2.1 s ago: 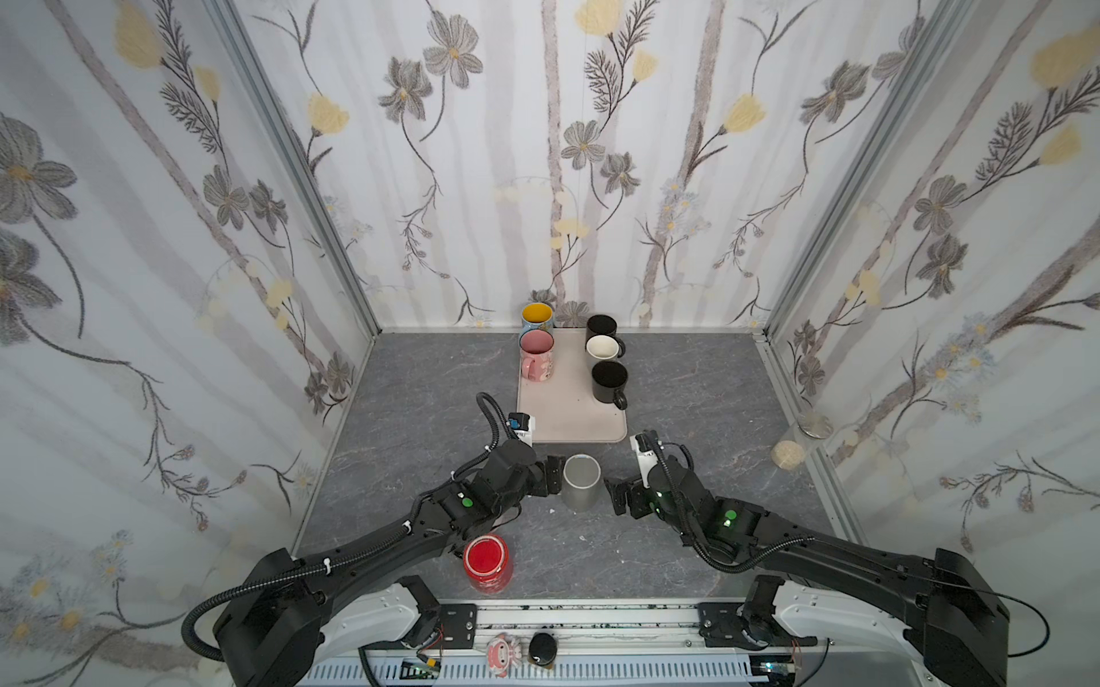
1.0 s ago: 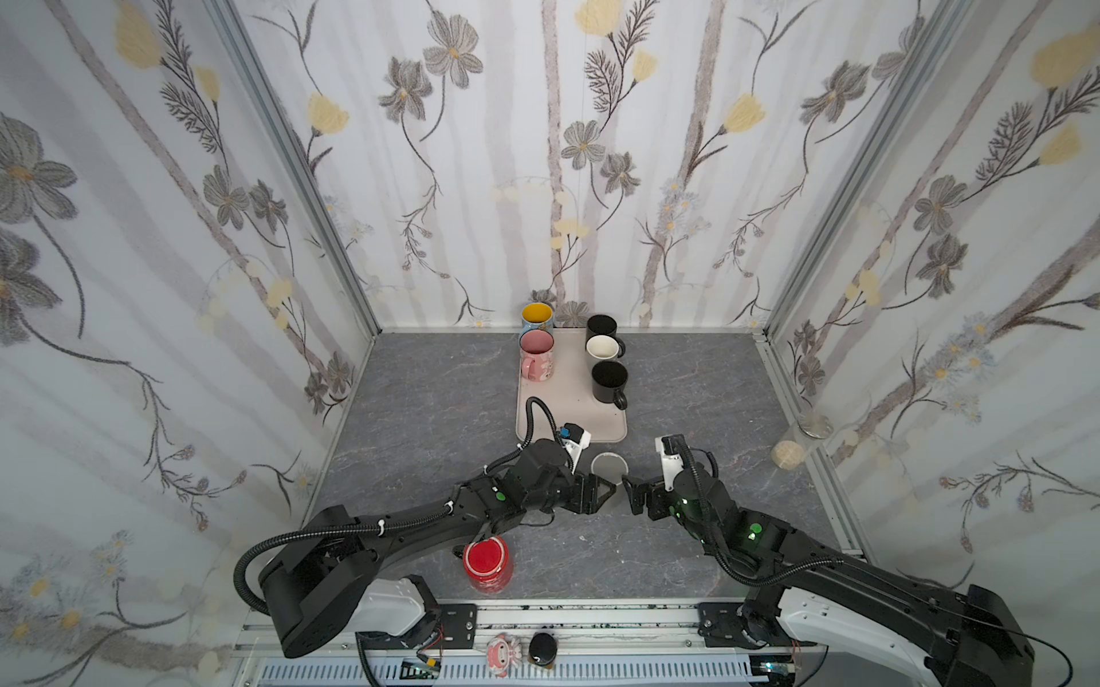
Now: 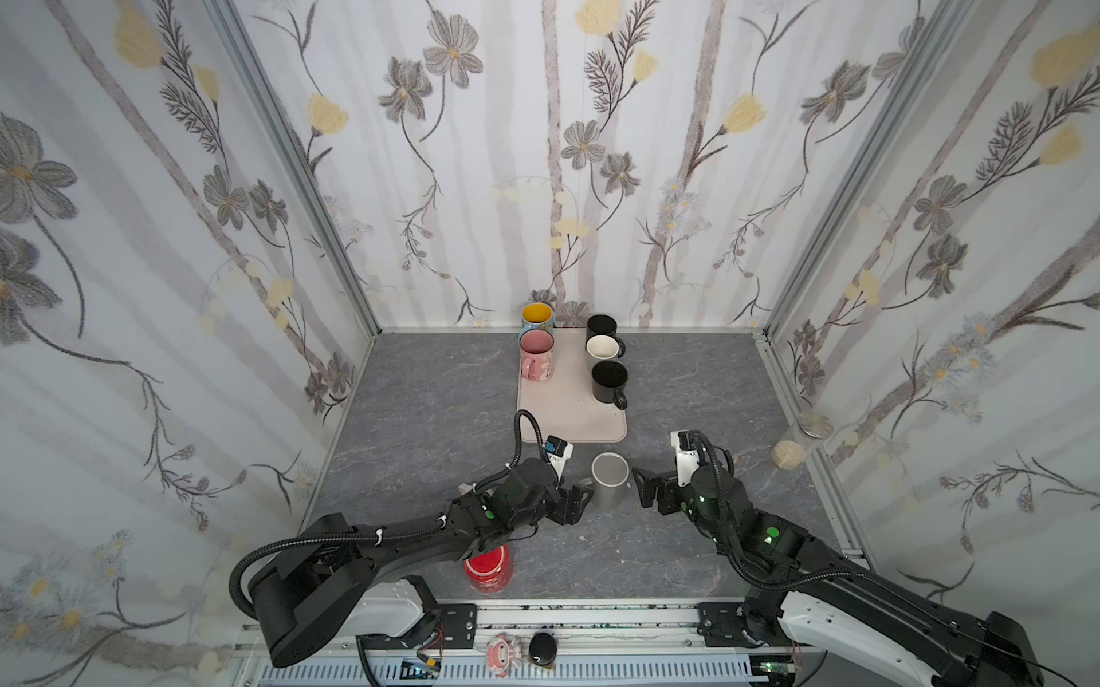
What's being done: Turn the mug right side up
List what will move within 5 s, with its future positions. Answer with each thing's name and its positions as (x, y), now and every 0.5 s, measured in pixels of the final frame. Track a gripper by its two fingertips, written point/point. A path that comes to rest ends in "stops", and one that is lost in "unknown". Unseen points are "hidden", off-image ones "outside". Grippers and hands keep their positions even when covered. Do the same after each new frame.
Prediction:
gray mug: (608, 481) (614, 483) (614, 484) (615, 483) (613, 479) (604, 458) (590, 417) (583, 379) (586, 369) (586, 368) (596, 369)
robot's left gripper: (565, 481)/(592, 494) (592, 497)/(606, 506) (587, 497)/(610, 510) (590, 493)/(604, 502) (595, 493)/(600, 497) (595, 492)/(599, 495) (577, 437)/(581, 440) (573, 403)/(577, 405) (576, 397)/(579, 400) (574, 395)/(576, 398) (540, 391)/(569, 409)
robot's right gripper: (634, 469)/(674, 461) (636, 471)/(676, 462) (641, 467)/(682, 461) (641, 468)/(683, 462) (642, 468)/(683, 463) (640, 472)/(680, 466) (622, 467)/(650, 455) (602, 436)/(616, 420) (596, 415)/(597, 393) (591, 397)/(590, 396) (606, 397)/(607, 395)

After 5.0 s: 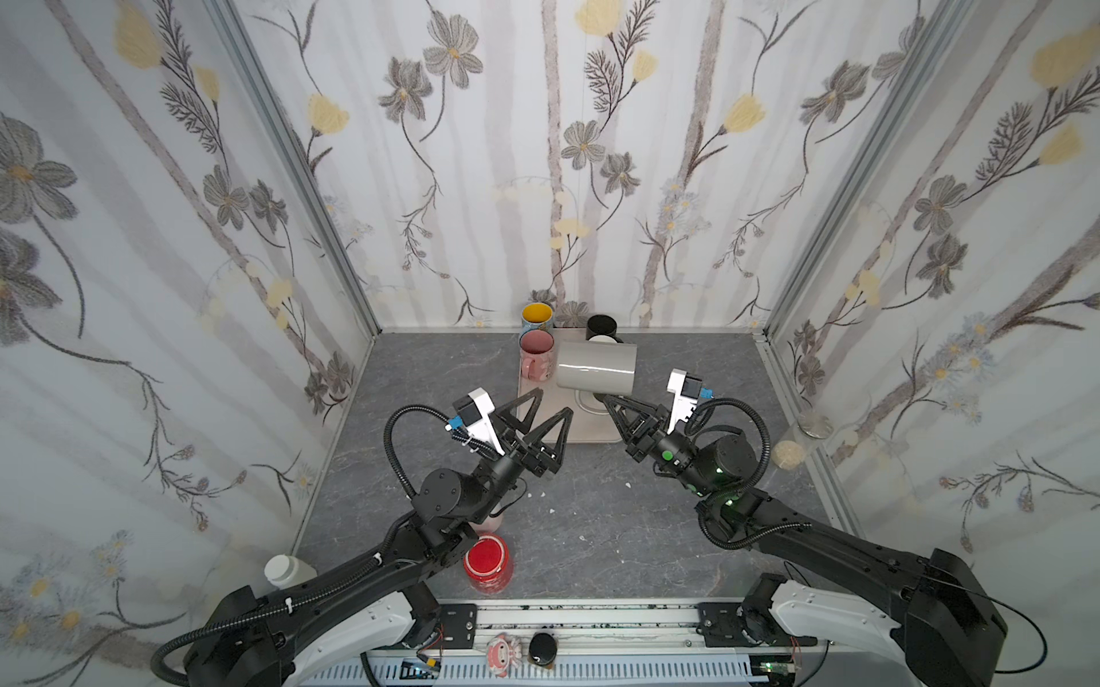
gray mug: (596, 369) (598, 392) (605, 407) stops
pale pink mug: (481, 508) (481, 508) (481, 508) (481, 508) (481, 508) (481, 508) (481, 508) (481, 507) (506, 498) (524, 489) (541, 479)
robot's left gripper: (540, 391)/(569, 409) (510, 409)/(543, 417) (498, 419)/(532, 424) (492, 422)/(526, 427) (487, 421)/(522, 425) (462, 420)/(497, 420) (433, 424)/(467, 420) (433, 425)/(467, 421) (438, 425)/(473, 421) (455, 424)/(493, 422) (475, 431)/(515, 429)
robot's right gripper: (606, 397)/(607, 395) (609, 411)/(613, 410) (616, 418)/(620, 416) (618, 422)/(621, 420) (605, 414)/(635, 402) (522, 485)/(551, 449) (463, 515)/(488, 473) (463, 513)/(484, 479) (487, 496)/(502, 472) (523, 508)/(547, 476) (558, 492)/(589, 470)

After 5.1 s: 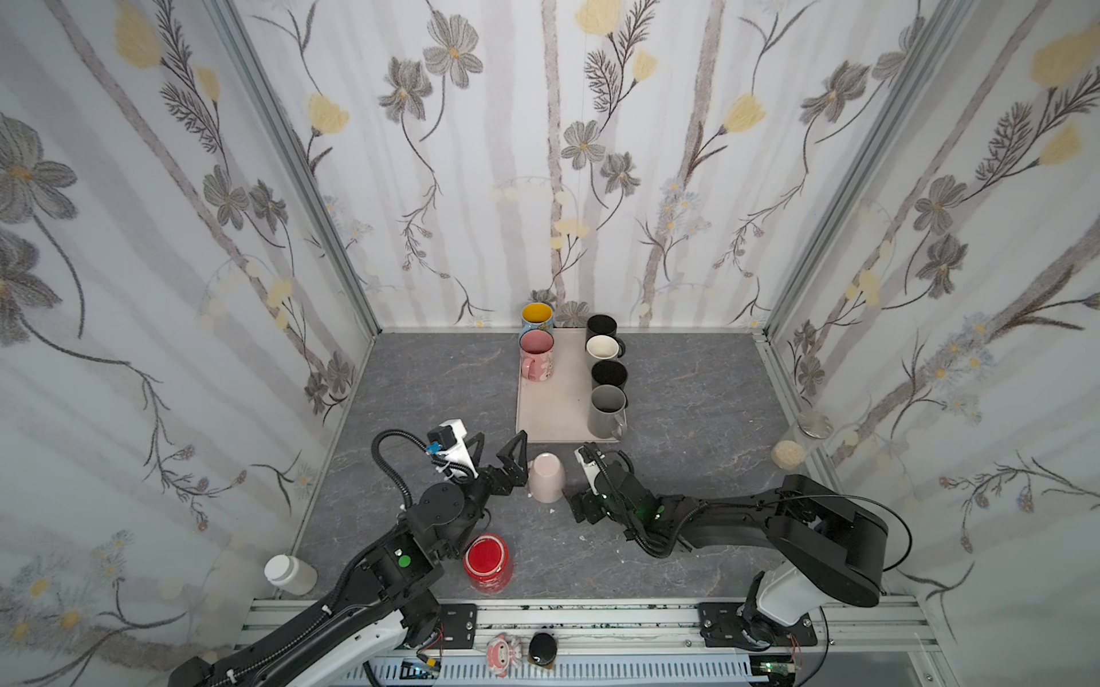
pale pink mug: (545, 477) (546, 479) (548, 481) (563, 489) (579, 492) (585, 492) (585, 490) (583, 486) (576, 470) (560, 419) (552, 384)
robot's left gripper: (484, 436)/(524, 433) (483, 458)/(511, 448) (496, 465)/(523, 457) (513, 483)/(537, 479) (538, 496)/(564, 499) (554, 509)/(581, 520) (565, 505)/(579, 511) (568, 503)/(577, 508) (567, 500)/(571, 502) (549, 436)/(553, 436) (548, 408)/(552, 409)
robot's right gripper: (564, 491)/(595, 471) (568, 487)/(600, 468) (576, 487)/(607, 467) (581, 482)/(613, 464) (590, 475)/(623, 458) (606, 465)/(641, 452) (610, 465)/(646, 453) (610, 466)/(645, 454) (609, 466)/(643, 453) (596, 459)/(621, 442) (571, 436)/(577, 416)

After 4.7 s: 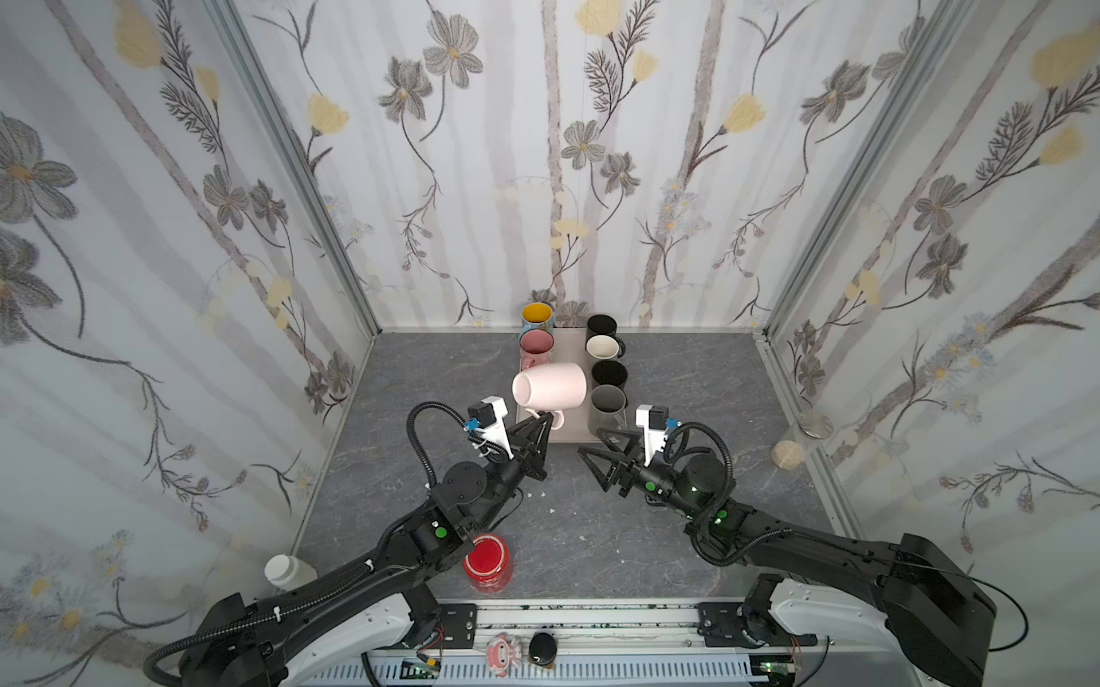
pale pink mug: (550, 388) (554, 381) (561, 370) (565, 359) (546, 382) (541, 384) stops
robot's left gripper: (545, 414)/(549, 415) (552, 408)/(554, 410) (552, 407)/(556, 410) (504, 412)/(534, 419) (468, 432)/(499, 431) (462, 437)/(494, 435) (458, 440)/(491, 437) (459, 441)/(492, 438) (460, 440)/(493, 437) (443, 437)/(476, 432) (427, 439)/(460, 431)
robot's right gripper: (580, 450)/(596, 433) (568, 429)/(568, 409) (567, 414)/(566, 411) (582, 387)/(584, 386) (552, 401)/(556, 399) (548, 393)/(551, 392) (547, 397)/(550, 395) (544, 402)/(557, 393) (539, 404)/(568, 385) (505, 512)/(525, 471) (475, 585)/(482, 530)

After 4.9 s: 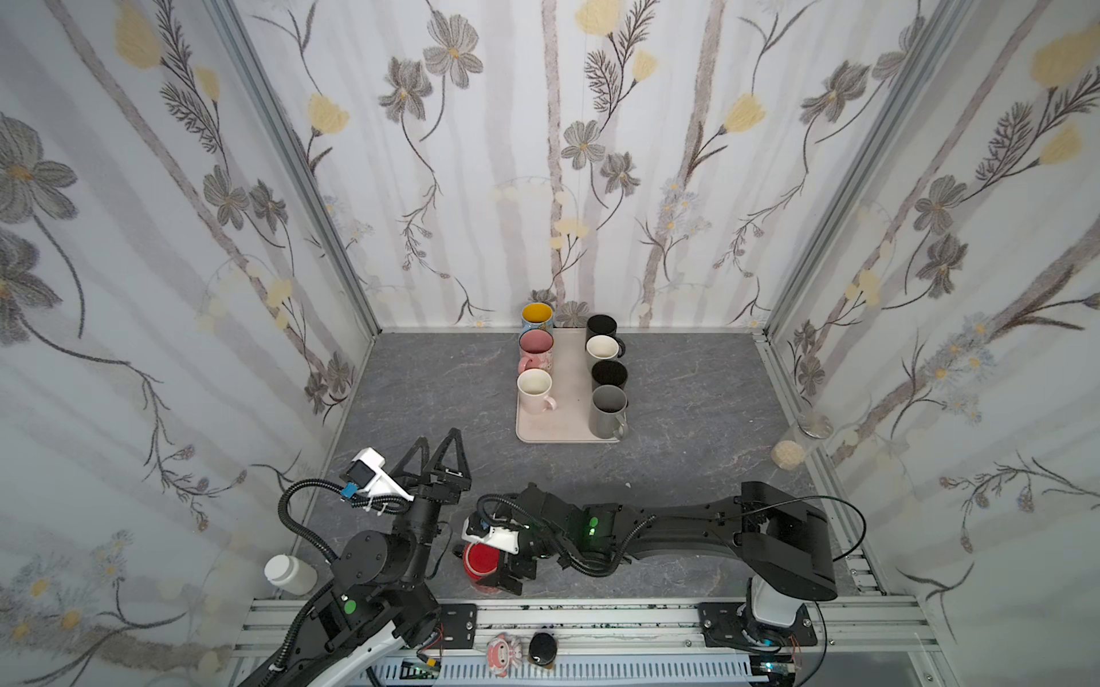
red mug: (486, 563) (486, 556) (497, 542) (500, 537) (510, 537) (549, 534) (578, 512) (584, 499) (588, 495) stops
robot's left gripper: (427, 439)/(459, 431) (428, 440)/(461, 431) (440, 441)/(475, 432) (437, 439)/(472, 429) (438, 439)/(473, 429) (457, 442)/(496, 433) (497, 455)/(538, 456) (529, 496)/(563, 504) (554, 499)/(576, 510) (564, 504)/(576, 511) (568, 507)/(576, 512)
robot's right gripper: (479, 581)/(487, 527) (476, 574)/(486, 524) (521, 551)/(536, 509) (489, 550)/(504, 503) (492, 547)/(503, 508) (538, 554)/(553, 510) (576, 525)/(605, 494) (584, 508)/(616, 485) (591, 504)/(623, 481) (602, 498)/(635, 477) (604, 495)/(637, 476)

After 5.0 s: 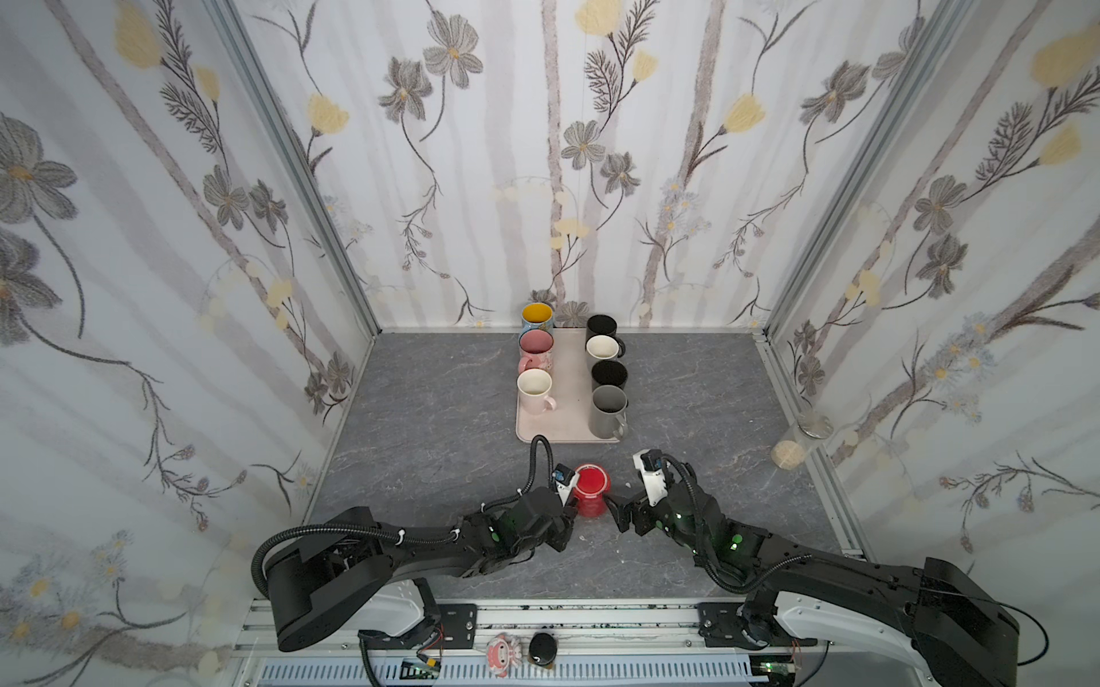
red mug: (589, 491) (581, 471) (555, 410) (554, 398) (553, 385) (570, 384) (569, 377) (554, 404) (543, 424) stops
robot's left gripper: (569, 507)/(576, 512) (571, 496)/(575, 498) (553, 441)/(557, 442) (552, 421)/(555, 423) (552, 421)/(555, 423) (548, 412)/(560, 424) (500, 414)/(533, 426) (461, 425)/(494, 428) stops
robot's right gripper: (604, 495)/(637, 476) (601, 487)/(633, 469) (585, 473)/(604, 456) (574, 446)/(572, 430) (567, 433)/(560, 423) (570, 425)/(568, 423) (584, 402)/(585, 401) (571, 430)/(574, 427) (561, 430)/(564, 428) (558, 427)/(561, 424) (551, 430)/(557, 425)

